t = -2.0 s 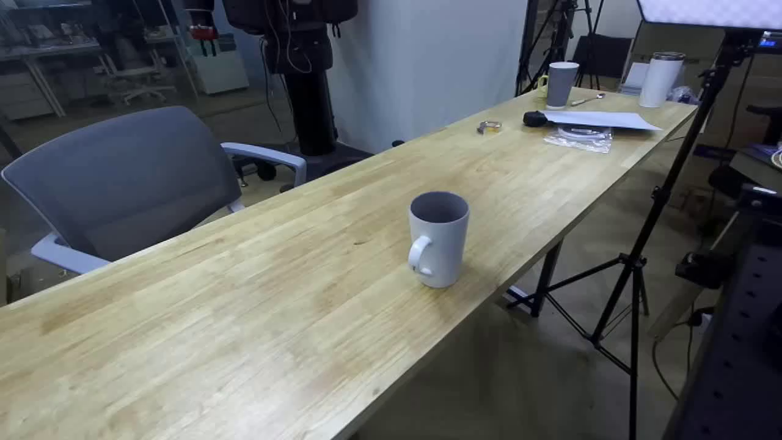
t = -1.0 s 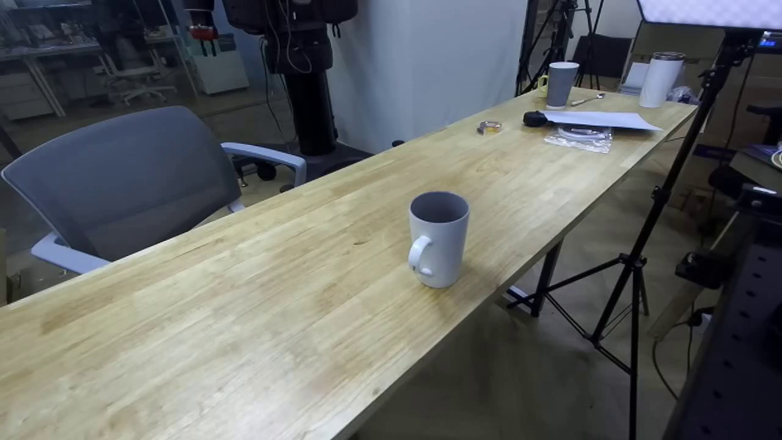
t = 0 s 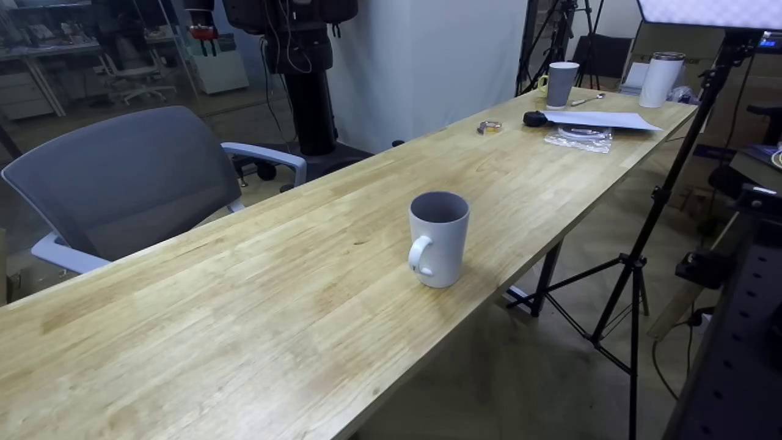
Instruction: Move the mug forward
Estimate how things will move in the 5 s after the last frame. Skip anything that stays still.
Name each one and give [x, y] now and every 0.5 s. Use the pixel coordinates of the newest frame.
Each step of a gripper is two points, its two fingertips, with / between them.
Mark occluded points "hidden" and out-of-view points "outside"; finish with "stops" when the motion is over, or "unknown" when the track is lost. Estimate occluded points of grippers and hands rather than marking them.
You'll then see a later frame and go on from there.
gripper: outside outside/[471, 14] [491, 34]/[452, 56] [475, 55]/[433, 74] [476, 83]/[433, 102] [484, 106]/[443, 126] [483, 115]/[443, 136] [474, 120]/[435, 141] [475, 120]/[435, 141] [477, 137]/[437, 158] [488, 170]/[451, 193]

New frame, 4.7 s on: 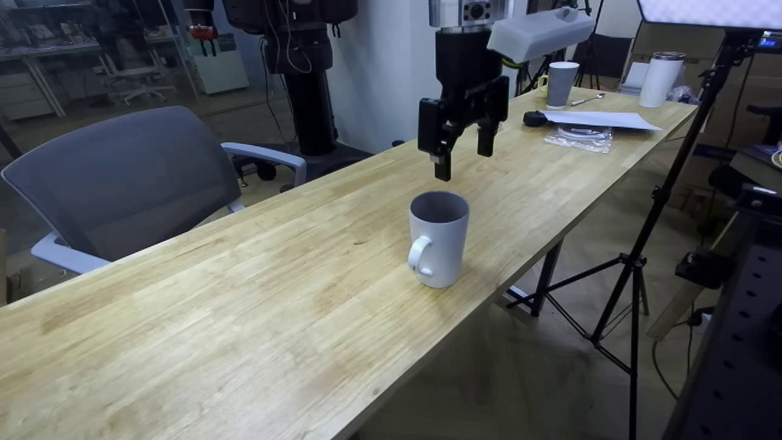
white mug: [437, 240] [437, 240] [437, 240] [437, 240] [441, 239] [447, 237] [448, 235] [440, 225] [429, 212] [419, 204] [407, 198]
gripper: [484, 155]/[445, 177] [486, 176]/[450, 199] [480, 185]/[444, 209] [478, 196]/[443, 220] [473, 211]/[452, 226] [466, 218]/[462, 221] [466, 217]/[463, 220] [459, 207]/[455, 209] [448, 191]/[444, 194] [438, 186]/[434, 188] [425, 180]/[421, 182]

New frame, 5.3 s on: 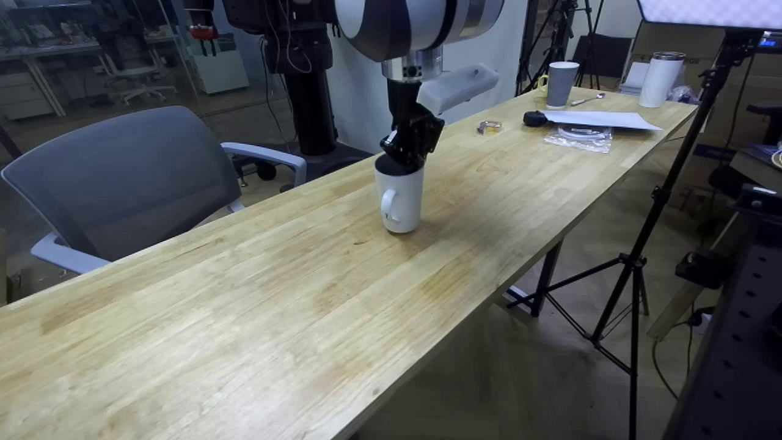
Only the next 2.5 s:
gripper: [417, 177]/[414, 179] [405, 183]/[402, 185] [409, 183]/[400, 188] [418, 176]/[392, 191] [405, 141]/[372, 160] [394, 100]/[358, 118]

